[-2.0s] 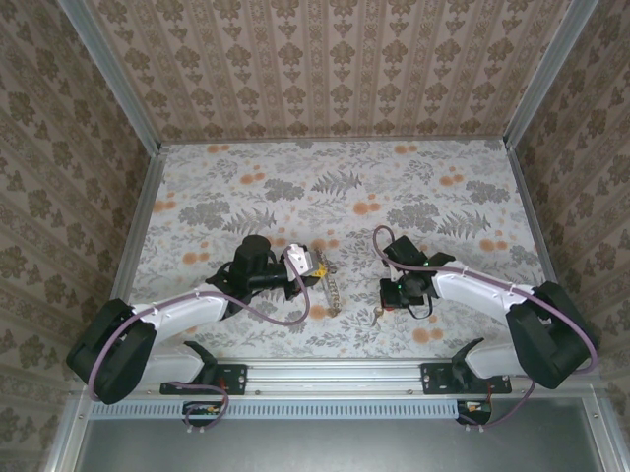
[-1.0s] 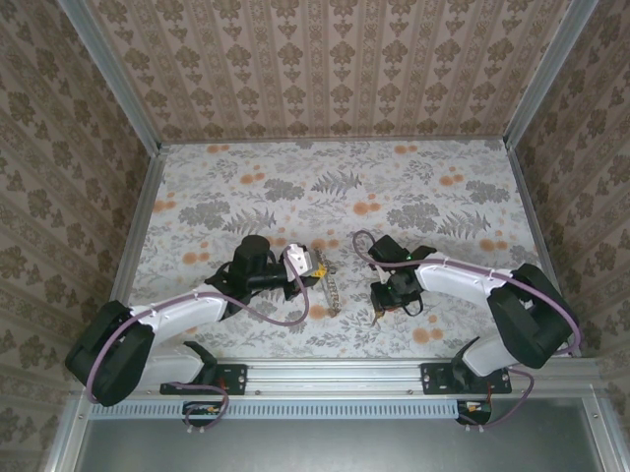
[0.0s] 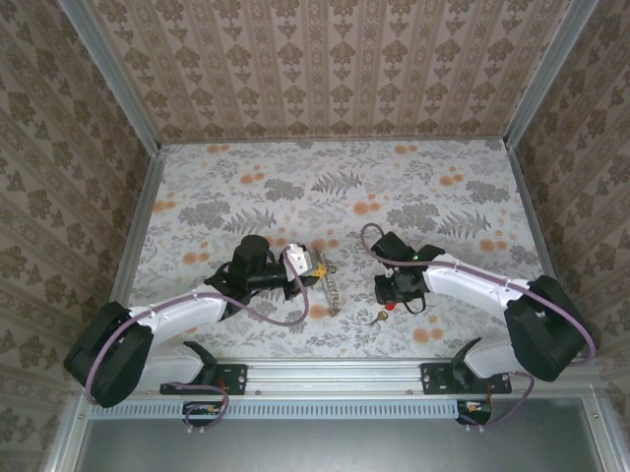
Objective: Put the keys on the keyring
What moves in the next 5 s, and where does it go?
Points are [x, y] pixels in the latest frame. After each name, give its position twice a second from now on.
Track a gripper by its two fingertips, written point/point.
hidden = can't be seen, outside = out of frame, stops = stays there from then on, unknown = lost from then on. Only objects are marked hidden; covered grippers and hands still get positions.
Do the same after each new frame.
key with red tag: [383, 313] [382, 314] [380, 314] [380, 313] [380, 313] [380, 313] [380, 313] [380, 313] [380, 313] [376, 310] [361, 298]
robot's right gripper: [382, 297]/[391, 296] [380, 309]/[393, 310] [379, 308]/[388, 309] [382, 303]/[388, 303] [383, 303]/[388, 304] [383, 303]/[387, 304] [383, 304]/[386, 304] [383, 301]/[385, 301] [382, 301]/[385, 301] [379, 293]/[380, 293] [365, 290]/[365, 289]

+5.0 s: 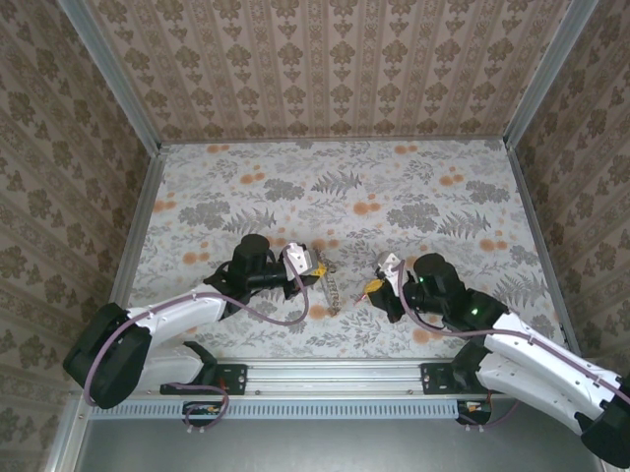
key with red tag: [361, 298] [353, 296] [345, 293] [339, 286] [333, 280] [332, 278] [331, 276] [333, 273] [335, 271] [337, 271] [340, 274]
robot's right gripper: [365, 290]/[365, 289] [361, 284]/[361, 283] [344, 286]/[344, 285] [335, 279]/[335, 278] [333, 274]/[333, 273] [331, 270]/[332, 269] [332, 267]/[332, 266] [336, 265]/[337, 264] [338, 266]/[340, 263] [342, 269]/[344, 264] [345, 278]/[347, 269]

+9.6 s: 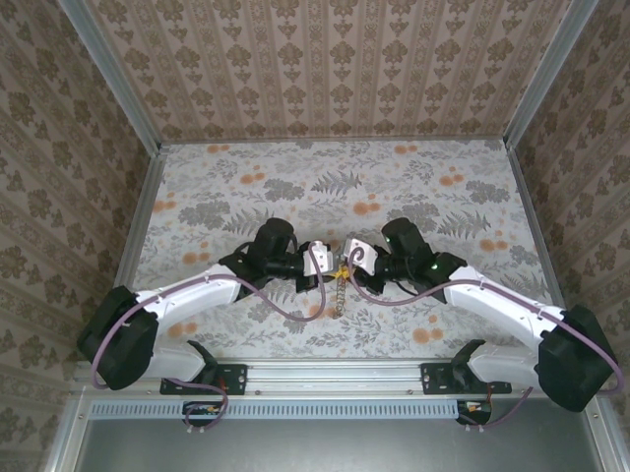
robot's right gripper: [343, 274]/[344, 271] [344, 275]/[346, 270] [346, 271]/[346, 271] [344, 272]/[344, 272] [346, 275]/[348, 273] [350, 270]/[355, 263] [345, 269]/[348, 264] [344, 268]/[345, 266] [348, 270]/[350, 264] [343, 272]/[344, 265] [343, 270]/[343, 269]

